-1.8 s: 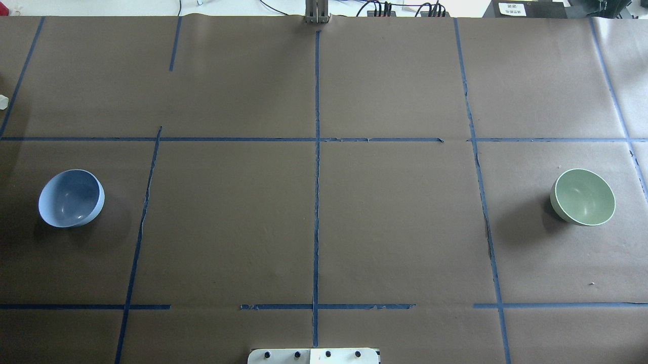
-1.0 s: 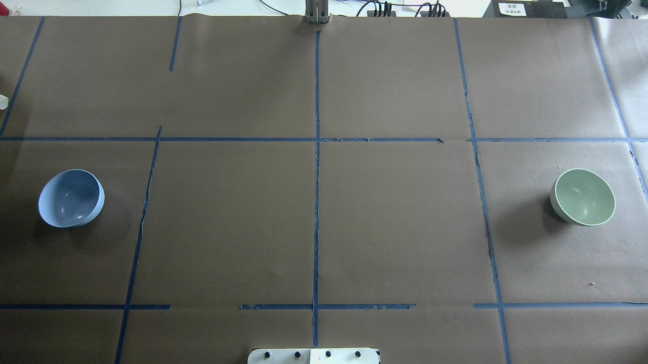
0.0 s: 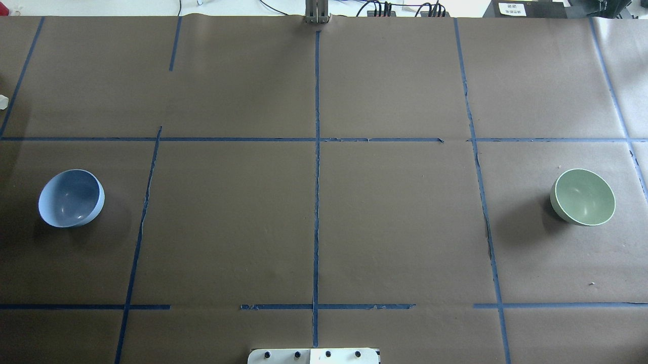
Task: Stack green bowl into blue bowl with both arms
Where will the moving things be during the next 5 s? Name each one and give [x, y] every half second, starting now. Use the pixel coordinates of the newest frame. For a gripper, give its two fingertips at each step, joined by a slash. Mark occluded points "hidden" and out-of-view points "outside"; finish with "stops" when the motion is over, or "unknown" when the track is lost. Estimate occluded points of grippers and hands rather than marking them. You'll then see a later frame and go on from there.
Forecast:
blue bowl: [71, 198] [71, 198] [73, 199] [75, 200] [77, 201] [134, 180] [206, 153] [267, 169] [316, 189] stops
robot's left gripper: outside outside [14, 190]/[50, 184] [31, 205]/[62, 201] [51, 207]/[54, 207] [98, 181]/[100, 181] [227, 174]/[229, 173] [287, 197]/[289, 196] [281, 200]/[297, 195] [240, 165]/[277, 147] [190, 159]/[231, 143]
robot's right gripper: outside outside outside outside outside outside outside outside outside outside [640, 171]/outside

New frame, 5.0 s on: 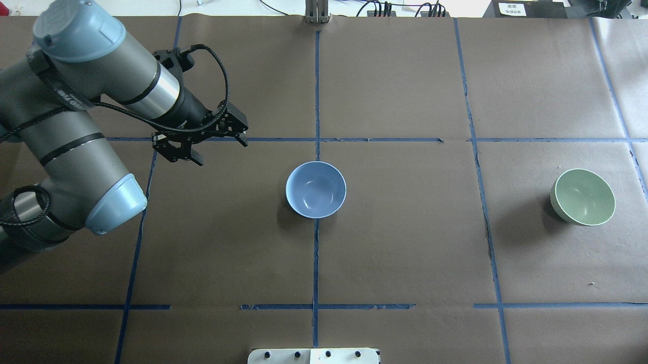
green bowl: [583, 197] [583, 197] [582, 196] [554, 173] [515, 146] [418, 117] [349, 137] [327, 160] [318, 187] stops
robot's left gripper: [184, 158]/[225, 143] [137, 161]/[179, 151] [120, 159]/[162, 150] [116, 161]/[158, 152] [110, 159]/[152, 150] [102, 159]/[145, 151] [53, 142]/[97, 141] [8, 129]/[53, 132] [4, 130]/[49, 132] outside/[40, 133] outside
robot's right gripper: [635, 173]/outside [594, 192]/[627, 197] [593, 197]/[613, 201] [590, 190]/[592, 191] [523, 143]/[524, 143] [432, 126]/[434, 127] [356, 158]/[358, 159] [336, 185]/[337, 185] [332, 183]/[347, 186] [350, 155]/[387, 164] [435, 119]/[475, 116]

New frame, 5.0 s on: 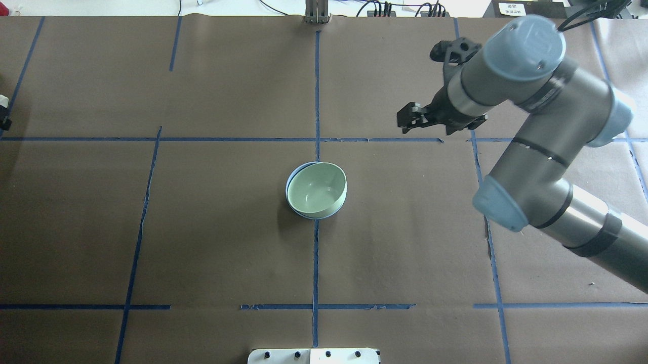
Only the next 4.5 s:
robot's right gripper: [445, 116]/[486, 113] [576, 98]/[615, 91] outside outside outside outside outside stops

